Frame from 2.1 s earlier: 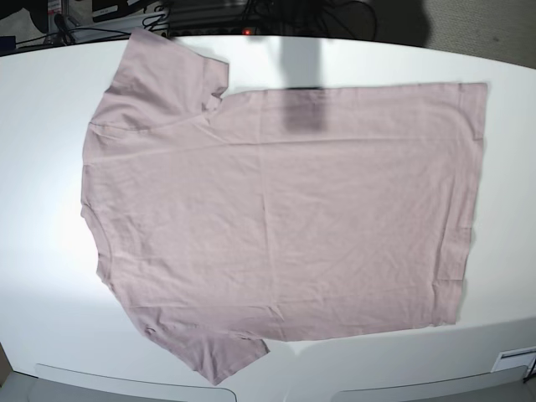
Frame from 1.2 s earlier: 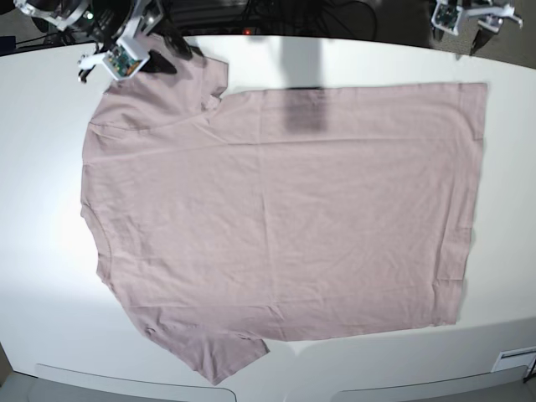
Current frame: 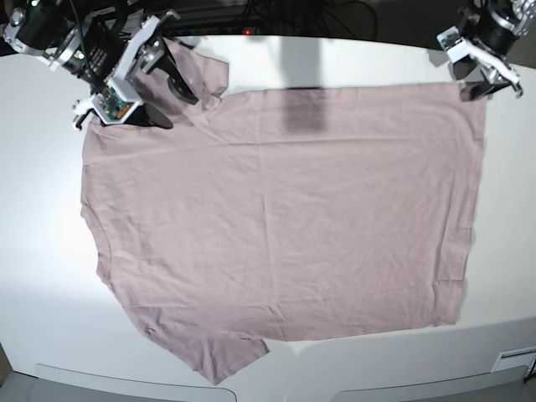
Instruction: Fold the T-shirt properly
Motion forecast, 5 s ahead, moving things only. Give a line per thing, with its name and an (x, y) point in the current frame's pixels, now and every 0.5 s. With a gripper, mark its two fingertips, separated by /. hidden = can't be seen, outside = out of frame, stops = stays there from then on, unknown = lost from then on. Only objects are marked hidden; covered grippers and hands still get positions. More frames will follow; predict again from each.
robot's left gripper: (464, 95)/(453, 75) (450, 85)/(441, 66) (463, 98)/(454, 81) (463, 84)/(463, 84) stops
robot's right gripper: (196, 92)/(175, 118) (190, 101)/(169, 126) (180, 87)/(160, 110) (148, 79)/(131, 104) (122, 20)/(112, 46) outside/(129, 22) (144, 7)/(143, 33) (139, 21)/(137, 46) (147, 14)/(145, 39) (155, 23)/(153, 48) (160, 24)/(156, 50)

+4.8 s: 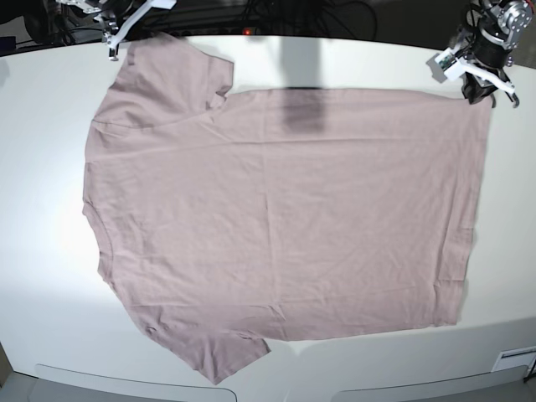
pink T-shirt: (273, 209) (275, 212) (275, 212) (276, 213) (276, 213) (276, 213) (276, 213) (276, 213) (276, 213) (276, 216) (275, 221)
robot's left gripper: (463, 85)/(462, 84) (463, 85)/(462, 84) (462, 84)/(462, 83) (462, 84)/(462, 83) (462, 84)/(461, 83) (461, 84)/(461, 83) (461, 84)/(461, 83) (461, 84)/(461, 83) (464, 89)/(464, 88) (468, 106)/(468, 105) (473, 143)/(472, 143)
robot's right gripper: (158, 24)/(154, 49) (158, 57)/(150, 83) (175, 56)/(160, 81) (154, 90)/(133, 110) (127, 85)/(118, 112) (119, 72)/(112, 98) (127, 76)/(124, 93) (135, 83)/(134, 84) (147, 89)/(147, 90) (170, 111)/(170, 112) (179, 125)/(179, 126)

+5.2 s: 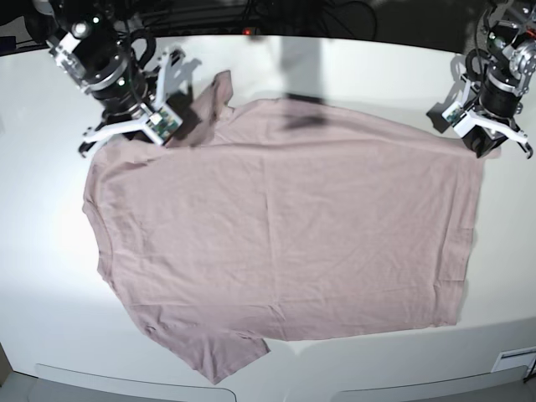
pink T-shirt: (275, 224) (272, 233) (272, 242) (273, 249) (272, 250) stops
robot's left gripper: (473, 151)/(473, 150) (464, 156)/(463, 156) (465, 175)/(464, 174) (476, 215)/(476, 214) (450, 210)/(449, 209) (458, 226)/(457, 226) (454, 253)/(440, 245) (455, 226)/(441, 222) (444, 209)/(430, 204) stops
robot's right gripper: (163, 142)/(162, 143) (96, 177)/(95, 178) (92, 196)/(91, 196) (101, 218)/(100, 219) (105, 223)/(105, 224) (120, 235)/(119, 235) (120, 234)/(119, 234) (120, 234)/(119, 234) (110, 236)/(109, 236) (120, 257)/(119, 257) (133, 269)/(111, 272)

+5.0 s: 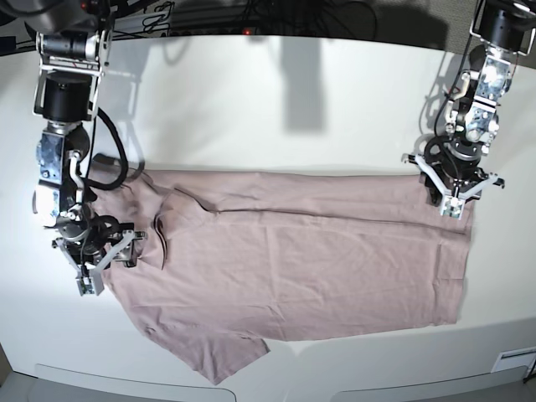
robot's right gripper: (133, 269)/(111, 272) (143, 211)/(130, 234) (169, 184)/(164, 210) (179, 201)/(174, 226) (197, 236)/(191, 261) (213, 235)/(205, 261) (185, 217)/(178, 242) (182, 202)/(181, 227) (202, 218)/(200, 242) (212, 266)/(205, 290) (208, 303)/(188, 320)

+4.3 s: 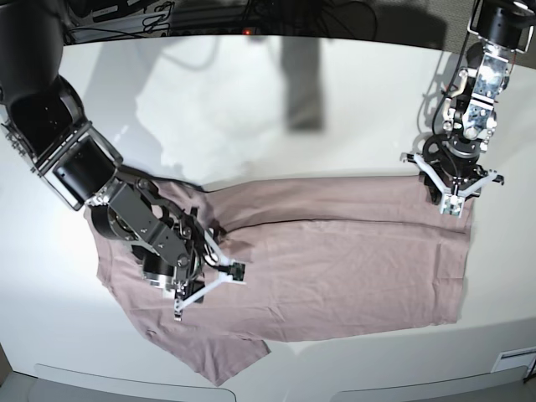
pink T-shirt: (272, 255) (272, 255) (272, 255) (272, 255) (272, 255) (271, 252) (267, 235) (262, 215) (260, 193) (257, 171) (256, 157)
robot's left gripper: (440, 201)/(425, 196) (439, 201)/(425, 196) (439, 201)/(425, 196) (439, 202)/(425, 197) (440, 200)/(426, 195) (430, 184)/(416, 179) (420, 168)/(406, 163) (420, 130)/(406, 122) (433, 113)/(419, 105) (436, 92)/(423, 84) (440, 70)/(426, 62)
robot's right gripper: (200, 245)/(197, 270) (197, 311)/(181, 331) (200, 299)/(175, 308) (160, 230)/(137, 239) (150, 223)/(129, 228) (153, 210)/(133, 215) (144, 173)/(125, 180) (157, 125)/(137, 137) (144, 87)/(124, 99) (117, 69)/(96, 80) (111, 71)/(90, 82)

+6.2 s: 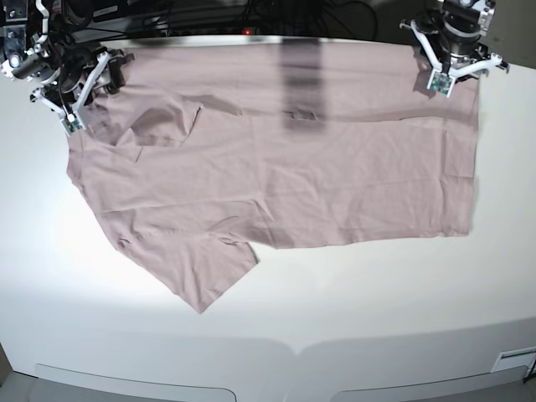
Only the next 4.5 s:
robot's left gripper: (442, 76)/(428, 68) (448, 132)/(432, 124) (448, 228)/(432, 222) (453, 242)/(440, 238) (468, 241)/(455, 237) (463, 234)/(451, 230) (462, 219)/(450, 218) (438, 221)/(432, 219) (434, 224)/(434, 224) (434, 225)/(433, 225)
robot's right gripper: (113, 90)/(92, 101) (106, 148)/(82, 158) (92, 217)/(68, 225) (96, 225)/(73, 232) (96, 218)/(73, 225) (96, 217)/(72, 224) (96, 215)/(72, 223) (97, 217)/(74, 225) (94, 234)/(71, 240) (122, 249)/(100, 254)

